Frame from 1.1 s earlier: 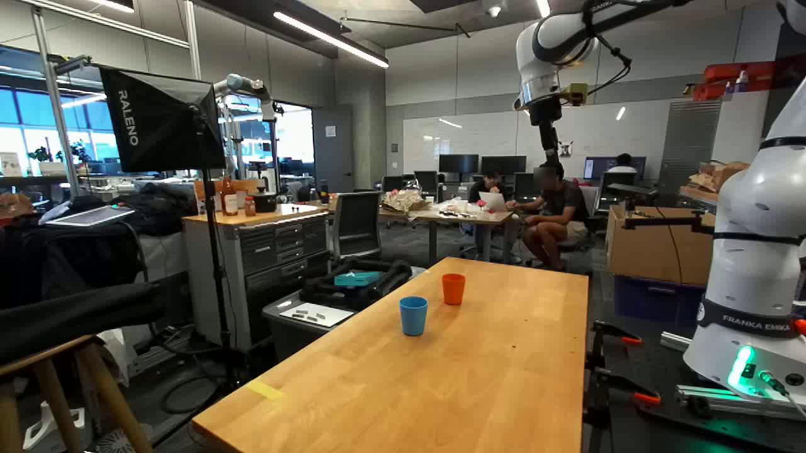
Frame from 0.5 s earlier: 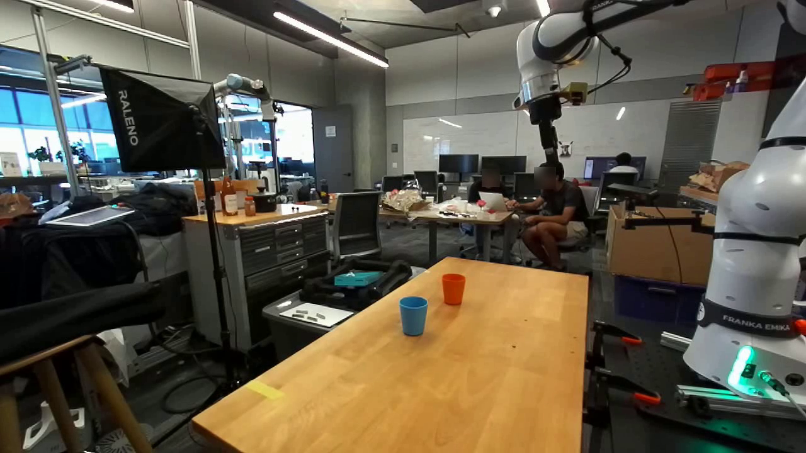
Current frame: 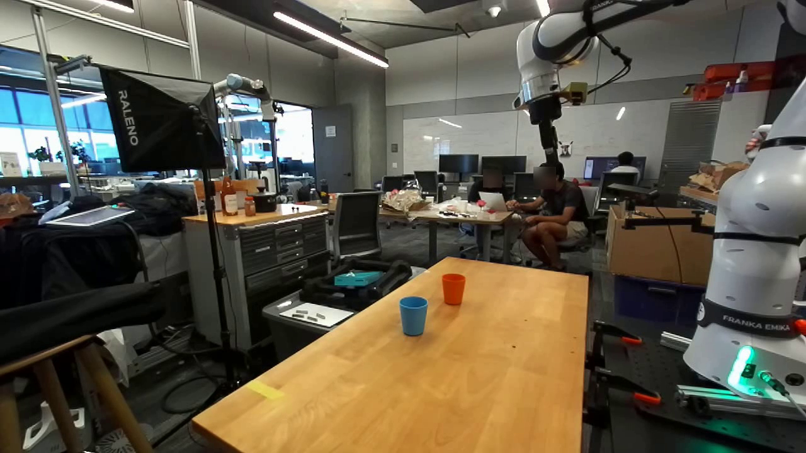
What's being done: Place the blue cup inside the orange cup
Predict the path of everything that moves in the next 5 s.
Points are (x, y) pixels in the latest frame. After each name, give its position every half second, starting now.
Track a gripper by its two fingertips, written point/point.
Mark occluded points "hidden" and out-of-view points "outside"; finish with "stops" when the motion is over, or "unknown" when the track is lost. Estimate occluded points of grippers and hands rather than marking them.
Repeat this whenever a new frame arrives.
blue cup: (413, 316) (413, 316) (413, 316) (413, 316) (413, 316) (415, 315) (419, 313) (424, 311) (425, 308) (430, 284) (439, 270)
gripper: (555, 163)/(552, 164) (553, 166)/(551, 166) (519, 204)/(516, 209) (485, 251)/(481, 261) (453, 279)/(445, 290) (431, 279)/(418, 290) (438, 295)/(425, 307) (437, 313)/(431, 320) (432, 312)/(431, 313) (435, 289)/(434, 290) (456, 259)/(456, 260)

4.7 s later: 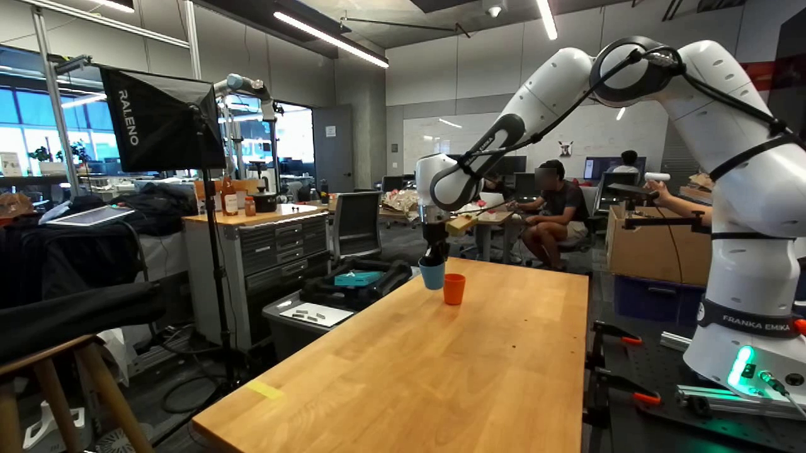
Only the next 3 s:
blue cup: (432, 273) (443, 268) (453, 264) (453, 273) (452, 278) stops
gripper: (440, 277)/(439, 278) (461, 255)/(461, 256) (464, 264)/(463, 264) (463, 273)/(462, 273) (460, 263)/(453, 269) (460, 252)/(447, 261) (457, 240)/(446, 247)

